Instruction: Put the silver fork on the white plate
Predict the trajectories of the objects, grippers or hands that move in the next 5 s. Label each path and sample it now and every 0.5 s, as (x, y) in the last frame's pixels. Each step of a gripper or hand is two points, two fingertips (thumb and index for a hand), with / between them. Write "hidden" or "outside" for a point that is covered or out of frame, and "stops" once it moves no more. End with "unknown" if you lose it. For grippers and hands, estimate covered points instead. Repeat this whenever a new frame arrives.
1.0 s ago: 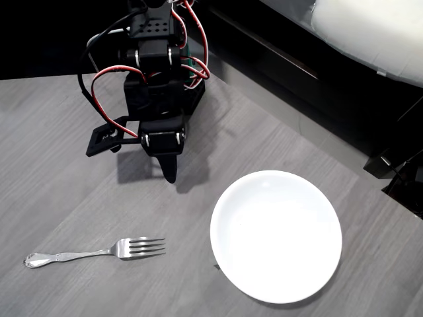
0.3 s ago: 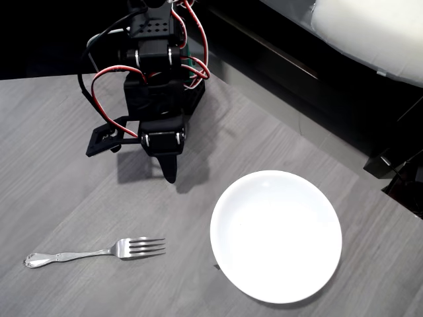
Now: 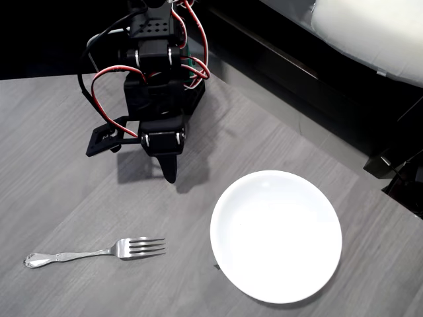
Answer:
human hand: outside outside outside outside outside outside outside outside outside (81, 246)/(75, 277) (11, 139)/(0, 157)
gripper: (171, 179)/(171, 179) (171, 179)/(171, 179) (142, 179)/(142, 179) (122, 231)/(122, 238) (122, 232)/(122, 259) (121, 236)/(122, 263) (122, 238)/(123, 264) (121, 241)/(121, 247) (122, 240)/(122, 241) (112, 236)/(115, 273) (120, 235)/(124, 268)

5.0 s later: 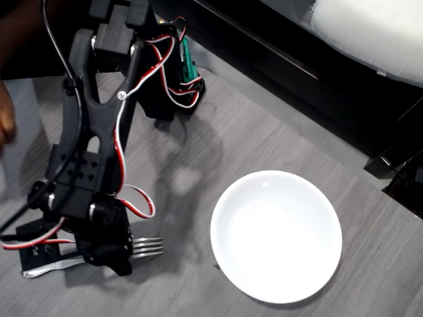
silver fork: (94, 258) (94, 258) (93, 254) (94, 254) (118, 256) (180, 254) (235, 262) (251, 262) stops
gripper: (120, 235)/(124, 268) (123, 240)/(127, 265) (124, 242)/(126, 254) (124, 242)/(126, 252) (140, 237)/(143, 247) (238, 218)/(245, 226) (261, 232)/(268, 240) (276, 233)/(283, 240) (265, 223)/(296, 259) (170, 197)/(170, 199) (171, 186)/(171, 186)

